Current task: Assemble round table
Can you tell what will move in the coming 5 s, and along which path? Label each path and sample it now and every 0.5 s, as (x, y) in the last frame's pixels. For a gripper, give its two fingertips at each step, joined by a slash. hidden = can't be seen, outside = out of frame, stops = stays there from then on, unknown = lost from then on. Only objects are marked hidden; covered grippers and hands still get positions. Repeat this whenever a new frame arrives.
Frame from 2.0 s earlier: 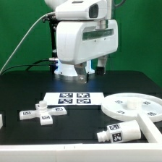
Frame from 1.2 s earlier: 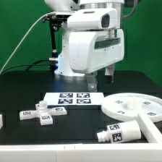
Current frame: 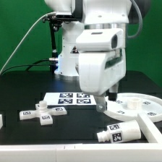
white cylindrical table leg: (120, 132) (121, 132) (121, 132) (120, 129) (111, 111) (102, 101) (92, 98) (85, 98) (80, 99) (80, 104) (80, 106)
gripper: (102, 109)/(110, 100) (110, 127)/(117, 117) (109, 137)/(117, 126) (111, 134)/(115, 129) (99, 108)/(104, 106) (96, 104)/(102, 101) (76, 96)/(85, 95) (74, 96)/(86, 95) (72, 96)/(83, 95) (72, 103)/(82, 103) (71, 104)/(84, 103)

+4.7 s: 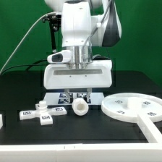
white round tabletop: (135, 107) (135, 107) (135, 107) (135, 107) (135, 107) (135, 107) (135, 107) (134, 107) (126, 94) (126, 89) (119, 89)
gripper: (73, 103)/(83, 103) (69, 104)/(87, 103) (77, 89)/(99, 87) (101, 86)/(122, 84) (125, 90)/(144, 87) (125, 95)/(144, 92) (126, 107)/(143, 103) (128, 106)/(141, 104) (124, 98)/(135, 95) (120, 86)/(132, 84) (106, 86)/(119, 83)

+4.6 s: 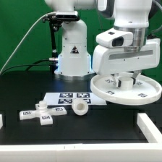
white round tabletop: (126, 88) (117, 90) (108, 100) (103, 114) (102, 118) (102, 125) (102, 126) (101, 127) (102, 130) stops
gripper: (120, 86)/(132, 84) (104, 87)/(117, 83) (102, 94)/(114, 90) (95, 111)/(107, 106) (92, 119)/(104, 114) (94, 126)/(106, 120) (94, 126)/(106, 121) (94, 129)/(107, 123) (94, 132)/(106, 126) (90, 120)/(110, 112) (96, 105)/(117, 98)

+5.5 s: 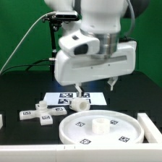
gripper: (81, 95)/(105, 90) (81, 95)/(104, 91) (81, 99)/(104, 95) (78, 100)/(101, 100) (79, 99)/(101, 99) (76, 100)/(98, 99) (73, 105)/(94, 100) (75, 106)/(96, 101) (74, 105)/(95, 100) (73, 105)/(95, 100) (74, 107)/(92, 103)

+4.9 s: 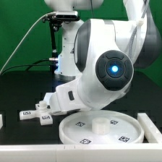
white cylindrical table leg: hidden hidden (87, 88) (90, 87) (89, 85) (90, 86) (94, 91) (97, 94) (95, 96) (98, 97) (107, 101)
gripper: (72, 107)/(93, 102) (76, 106)/(89, 103) (81, 89)/(95, 87) (83, 87)/(98, 85) (83, 76)/(101, 73) (81, 81)/(99, 79) (84, 81)/(104, 81) (93, 83)/(111, 82) (88, 85)/(107, 84) (87, 86)/(106, 85) (101, 91)/(118, 90)

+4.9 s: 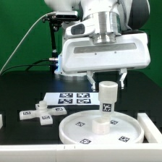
white cylindrical table leg: (108, 101) (106, 100) (104, 102) (103, 106) (102, 109) (101, 109) (101, 109) (101, 109) (102, 109) stops
gripper: (99, 91)/(117, 89) (97, 91)/(115, 89) (92, 91)/(110, 90) (94, 93)/(112, 92) (94, 99)/(112, 98) (92, 99)/(118, 96) (91, 101)/(119, 97) (92, 102)/(116, 97) (93, 101)/(111, 98) (96, 100)/(111, 102) (96, 99)/(112, 103)

